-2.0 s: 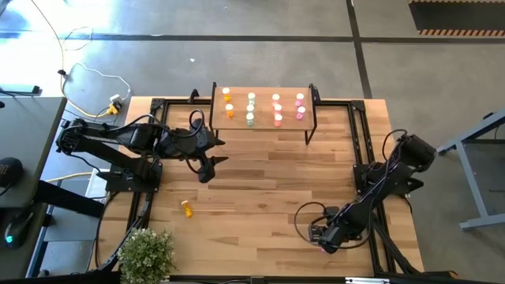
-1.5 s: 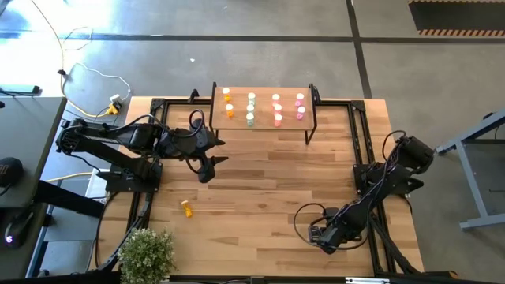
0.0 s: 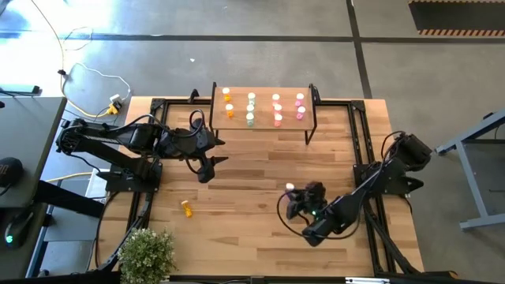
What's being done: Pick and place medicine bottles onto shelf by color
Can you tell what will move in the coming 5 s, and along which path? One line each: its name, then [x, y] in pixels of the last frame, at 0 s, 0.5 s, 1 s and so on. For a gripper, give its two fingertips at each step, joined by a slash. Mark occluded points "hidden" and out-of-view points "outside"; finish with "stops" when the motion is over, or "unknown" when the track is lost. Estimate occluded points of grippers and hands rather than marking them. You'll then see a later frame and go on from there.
pink bottle with white cap: [290, 190] [292, 157] [301, 146] [310, 136] [320, 125] [312, 126] [304, 127] [298, 123] [310, 114] [317, 117] [314, 126]
robot's right gripper: [286, 191]/[289, 190] [289, 155]/[292, 154] [293, 136]/[297, 135] [298, 125]/[302, 124] [317, 123]/[321, 122] [313, 127]/[317, 126] [303, 124]/[307, 123] [293, 122]/[297, 120] [303, 112]/[307, 110] [322, 114]/[326, 113] [310, 124]/[313, 123]

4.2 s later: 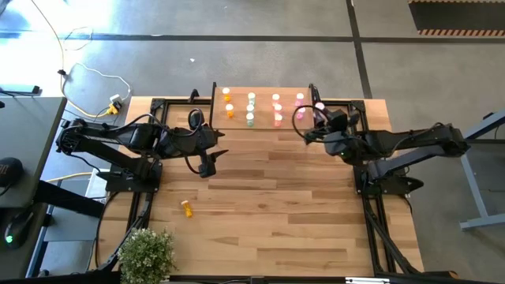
pink bottle with white cap: [319, 111] [317, 121] [309, 128] [304, 125] [301, 123] stops
robot's right gripper: [315, 109]/[319, 108] [320, 119]/[324, 118] [305, 127]/[309, 125] [298, 124]/[302, 123] [297, 122]/[300, 120] [297, 122]/[300, 120] [298, 121]/[301, 119] [298, 121]/[303, 118] [298, 121]/[303, 118] [299, 125]/[304, 122] [300, 124]/[305, 122]

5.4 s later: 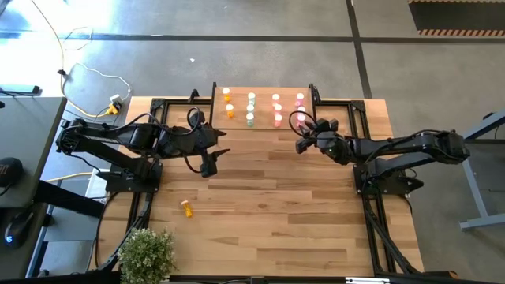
robot's left gripper: [227, 135]/[230, 149] [227, 135]/[230, 149] [216, 150]/[221, 161] [204, 180]/[213, 185] [189, 204]/[202, 207] [185, 213]/[198, 213] [178, 211]/[190, 210] [180, 214]/[192, 212] [183, 206]/[195, 204] [182, 210]/[193, 207] [182, 212]/[193, 209]
robot's right gripper: [299, 126]/[304, 123] [298, 136]/[303, 133] [286, 160]/[289, 157] [291, 162]/[291, 158] [303, 166]/[303, 161] stops

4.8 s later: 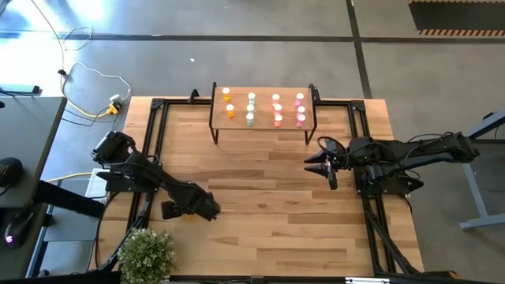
orange bottle with white cap: [187, 208] [187, 208] hidden hidden hidden [230, 168] [226, 151] [220, 146] [220, 140] [224, 136] [229, 131]
robot's left gripper: [182, 211]/[194, 208] [184, 212]/[193, 210] [188, 211]/[193, 211] [201, 211]/[206, 213] [220, 198]/[224, 202] [231, 171]/[233, 175] [227, 153]/[228, 158] [221, 149]/[222, 154] [222, 138]/[225, 143] [223, 134]/[228, 137] [232, 130]/[237, 133]
robot's right gripper: [304, 168]/[304, 162] [304, 168]/[304, 162] [304, 168]/[304, 162] [303, 166]/[303, 161] [304, 153]/[303, 145] [292, 147]/[293, 138] [269, 150]/[271, 139] [260, 147]/[264, 138] [260, 147]/[263, 137] [266, 128]/[271, 118] [288, 104]/[294, 94]

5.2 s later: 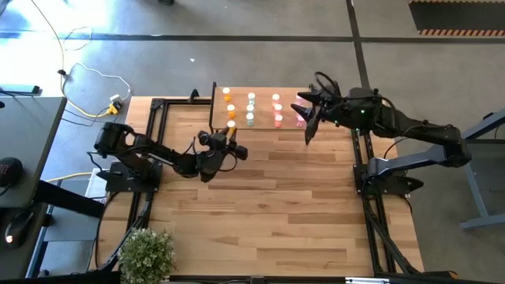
orange bottle with white cap: [231, 128] [231, 124] [231, 121] stops
robot's left gripper: [232, 126]/[237, 128] [231, 122]/[236, 123] [230, 117]/[235, 118] [230, 117]/[235, 118] [229, 117]/[237, 119] [228, 117]/[238, 120] [229, 121]/[239, 124] [231, 125]/[241, 129] [221, 89]/[232, 96] [220, 88]/[227, 96] [216, 90]/[221, 99]
robot's right gripper: [291, 104]/[297, 94] [293, 107]/[298, 97] [293, 108]/[299, 98] [293, 108]/[299, 98] [293, 108]/[299, 98] [293, 108]/[299, 98] [293, 109]/[299, 99] [293, 109]/[299, 99] [294, 106]/[300, 96] [296, 103]/[302, 93] [289, 92]/[296, 84]

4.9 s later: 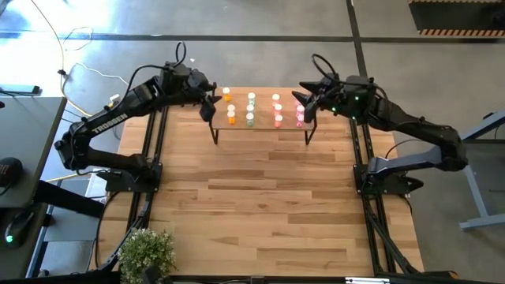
robot's left gripper: [216, 88]/[222, 97] [218, 110]/[224, 119] [227, 123]/[233, 131] [233, 129]/[236, 134] [236, 126]/[237, 127] [234, 122]/[234, 122] [231, 117]/[232, 118] [228, 123]/[229, 124] [217, 110]/[218, 111] [221, 108]/[221, 109] [223, 109]/[223, 110]

